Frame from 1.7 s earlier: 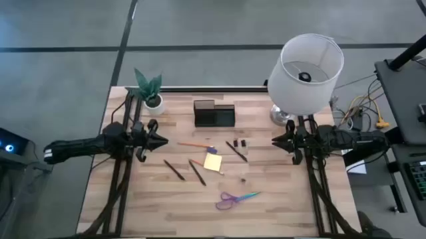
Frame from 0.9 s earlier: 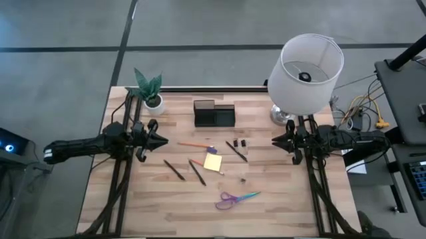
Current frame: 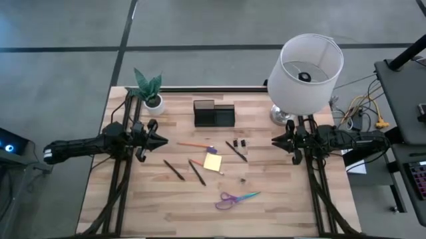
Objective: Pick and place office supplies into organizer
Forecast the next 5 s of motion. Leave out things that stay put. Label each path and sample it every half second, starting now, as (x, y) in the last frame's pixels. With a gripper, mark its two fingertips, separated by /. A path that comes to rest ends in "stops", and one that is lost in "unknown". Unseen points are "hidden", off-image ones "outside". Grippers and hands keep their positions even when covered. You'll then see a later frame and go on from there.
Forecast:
robot's right gripper: (271, 144)/(270, 141) (271, 144)/(270, 141) (271, 139)/(271, 137) (274, 133)/(274, 131) (257, 149)/(256, 149) (258, 168)/(259, 166) (253, 182)/(254, 174) (248, 184)/(249, 176) (245, 186)/(245, 178) (243, 182)/(243, 174) (241, 181)/(243, 174)

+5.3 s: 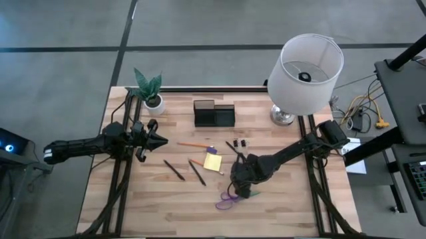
robot's right gripper: (240, 181)/(243, 174) (240, 181)/(243, 175) (241, 179)/(242, 176) (239, 176)/(239, 176) (233, 174)/(233, 174) (211, 145)/(211, 144) (206, 126)/(206, 126) (202, 121)/(202, 120) (208, 119)/(209, 119) (209, 119)/(210, 118) (206, 123)/(211, 119)

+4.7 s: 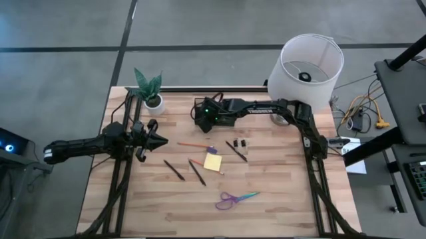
robot's right gripper: (208, 120)/(211, 118) (206, 127)/(210, 123) (230, 142)/(234, 138) (235, 145)/(236, 139) (240, 145)/(240, 139) (242, 145)/(242, 139) (241, 146)/(241, 140) stops

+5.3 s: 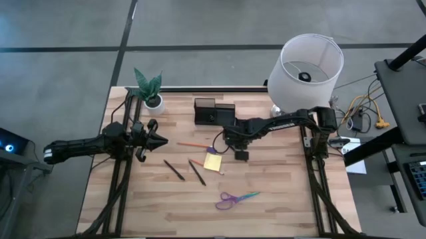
robot's right gripper: (237, 144)/(237, 142) (236, 142)/(236, 137) (235, 144)/(233, 137) (234, 145)/(232, 141) (234, 142)/(232, 139) (233, 141)/(232, 139) (232, 140)/(232, 139) (231, 137)/(231, 137) (214, 125)/(214, 125) (203, 115)/(203, 115) (200, 115)/(200, 115)

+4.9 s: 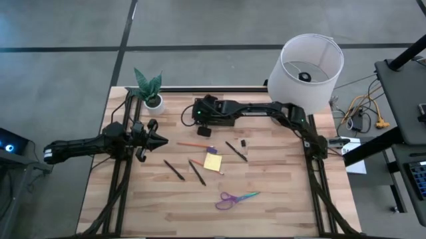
robot's right gripper: (200, 117)/(200, 117) (201, 116)/(201, 115) (209, 124)/(209, 118) (235, 139)/(236, 134) (245, 143)/(250, 140) (241, 142)/(246, 140) (244, 143)/(249, 141) (245, 143)/(246, 142) (241, 142)/(241, 142) (223, 133)/(223, 133) (212, 118)/(212, 118)

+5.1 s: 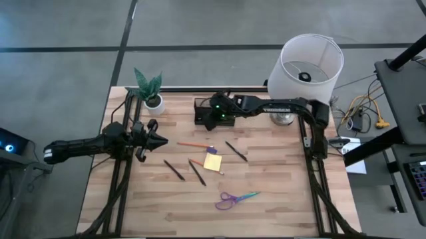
robot's right gripper: (210, 118)/(210, 118) (205, 115)/(205, 115) (207, 116)/(207, 116) (202, 125)/(206, 121) (214, 151)/(216, 146) (212, 150)/(214, 145) (213, 153)/(214, 145) (215, 154)/(217, 147) (211, 155)/(213, 150) (211, 154)/(212, 150) (211, 151)/(211, 150)

